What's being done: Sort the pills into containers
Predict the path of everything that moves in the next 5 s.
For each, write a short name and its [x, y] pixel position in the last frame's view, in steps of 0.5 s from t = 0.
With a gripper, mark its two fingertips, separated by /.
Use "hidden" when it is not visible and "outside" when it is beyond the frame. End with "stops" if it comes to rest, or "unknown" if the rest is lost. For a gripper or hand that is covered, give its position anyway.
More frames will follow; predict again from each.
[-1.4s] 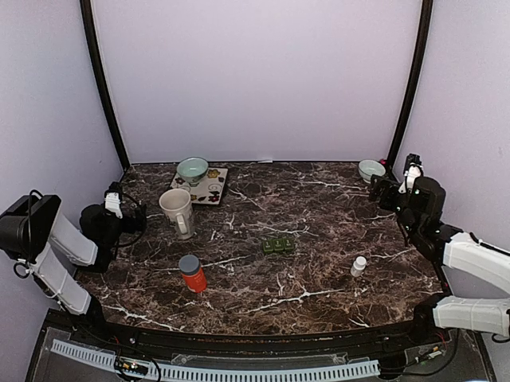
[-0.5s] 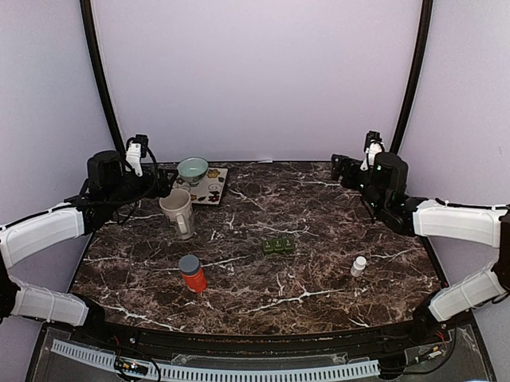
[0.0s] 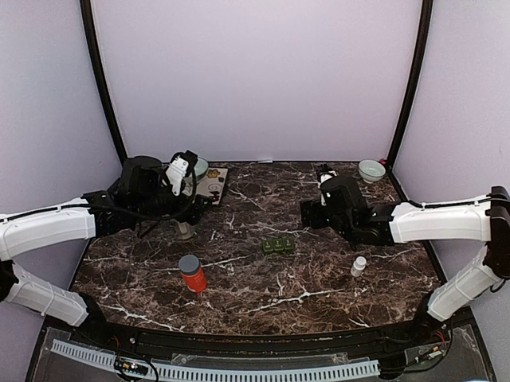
green pill organizer: [278, 246] [278, 246] [278, 246] [278, 246] [278, 246] [278, 246] [280, 241] [280, 240] [281, 238] [279, 236] [277, 237]
robot's left gripper: [185, 185]/[211, 201] [206, 191]/[232, 210] [217, 206]/[240, 225] [224, 205]/[245, 223] [224, 206]/[244, 221] [224, 207]/[243, 221] [223, 206]/[242, 220] [223, 206]/[242, 219] [224, 207]/[242, 219] [234, 215]/[249, 226] [237, 220]/[252, 230]
robot's right gripper: [301, 205]/[331, 199] [282, 239]/[307, 219] [272, 248]/[290, 220] [276, 250]/[291, 222] [278, 254]/[291, 227] [276, 247]/[288, 220] [275, 251]/[286, 224] [277, 250]/[288, 225] [281, 244]/[289, 228] [279, 240]/[283, 232] [278, 247]/[288, 230]

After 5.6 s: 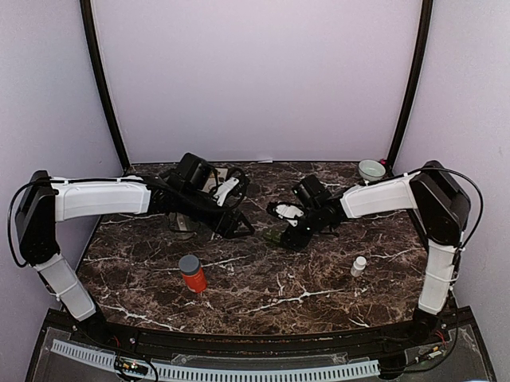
green pill organizer: [279, 238] [276, 236] [274, 234] [264, 229] [261, 229] stops
robot's left gripper: [239, 223]/[253, 232] [240, 225]/[254, 234] [245, 224]/[256, 234] [250, 223]/[253, 235] [250, 216]/[250, 229] [251, 216]/[250, 229] [251, 217]/[250, 229] stops
robot's right gripper: [282, 245]/[292, 228] [282, 243]/[287, 234] [281, 243]/[286, 234] [274, 239]/[278, 231] [274, 242]/[277, 234] [271, 240]/[273, 233] [267, 238]/[269, 231] stops

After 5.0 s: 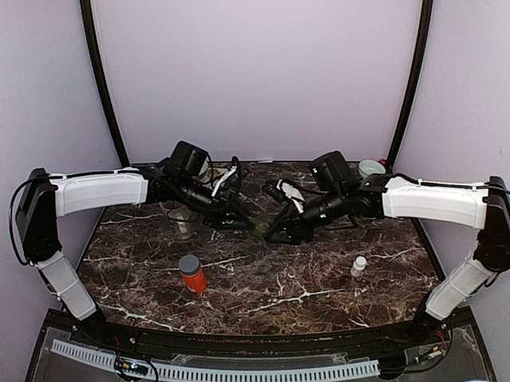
green pill organizer: [260, 229] [260, 229] [261, 228] [264, 228] [265, 230] [264, 238] stops
robot's left gripper: [253, 220]/[252, 226] [253, 218]/[253, 225] [254, 216]/[254, 223] [255, 214]/[256, 220] [257, 213]/[259, 218] [255, 227]/[255, 231] stops
robot's right gripper: [266, 239]/[270, 230] [266, 239]/[270, 229] [265, 239]/[270, 227] [267, 239]/[273, 226] [269, 238]/[275, 225] [269, 242]/[280, 219] [267, 243]/[277, 221] [263, 242]/[271, 223] [259, 235]/[265, 221] [262, 232]/[266, 221] [263, 228]/[265, 224]

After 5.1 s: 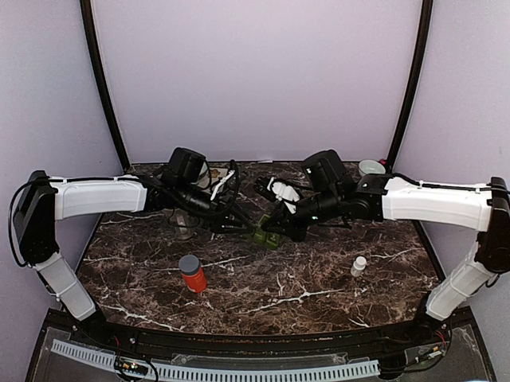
green pill organizer: [265, 237] [264, 239] [261, 239] [260, 234] [266, 226] [269, 225] [272, 230] [276, 231] stops
robot's left gripper: [253, 224]/[252, 230] [253, 226]/[251, 232] [252, 223]/[251, 232] [239, 203]/[247, 216] [212, 188]/[226, 201] [204, 194]/[220, 208] [202, 193]/[219, 206] [203, 194]/[219, 207] [203, 194]/[220, 208] [198, 190]/[218, 201] [169, 195]/[194, 197]
robot's right gripper: [263, 228]/[264, 225] [263, 230]/[263, 229] [262, 228]/[263, 227] [268, 227]/[269, 226] [274, 220]/[274, 220] [277, 218]/[277, 218] [278, 223]/[279, 223] [282, 225]/[286, 226] [286, 228]/[294, 228] [296, 216]/[307, 216] [279, 174]/[291, 177]

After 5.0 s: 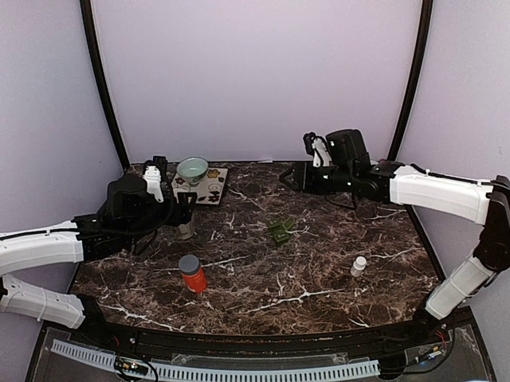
robot's left gripper: [171, 193]/[196, 195] [149, 223]/[173, 220] [145, 236]/[170, 233] [146, 252]/[169, 248] [150, 256]/[173, 251] [152, 261]/[173, 255] [155, 262]/[176, 258] [153, 262]/[174, 258] stops
robot's right gripper: [281, 178]/[293, 181] [245, 118]/[255, 127] [235, 123]/[244, 133] [223, 140]/[233, 146] [202, 199]/[216, 195] [189, 233]/[205, 220] [177, 253]/[192, 235] [174, 261]/[188, 244] [177, 269]/[192, 249] [180, 275]/[195, 255] [180, 273]/[193, 255]

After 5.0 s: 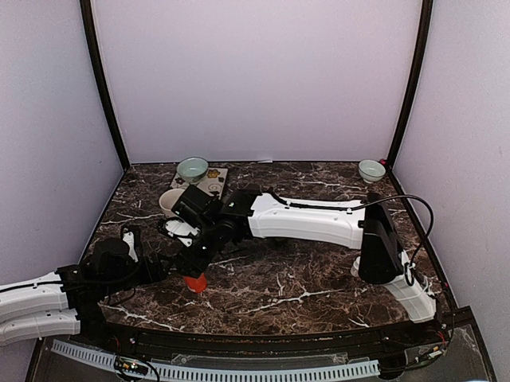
orange pill bottle with grey cap: [192, 273] [192, 273] [193, 273] [203, 271] [216, 261] [225, 244] [233, 227] [230, 219] [227, 217] stops
robot's left gripper: [152, 264]/[172, 260] [152, 264]/[172, 260] [152, 264]/[172, 260] [154, 263]/[174, 260] [175, 240]/[193, 241] [207, 231]/[214, 234] [218, 229]/[218, 233] [220, 222]/[218, 226] [221, 216]/[219, 219] stops
robot's right gripper: [180, 273]/[193, 255] [181, 273]/[194, 256] [183, 273]/[193, 259] [188, 272]/[198, 260] [217, 239]/[229, 231] [238, 225]/[247, 222] [240, 212]/[247, 212] [242, 204]/[246, 207] [241, 201]/[244, 205] stops

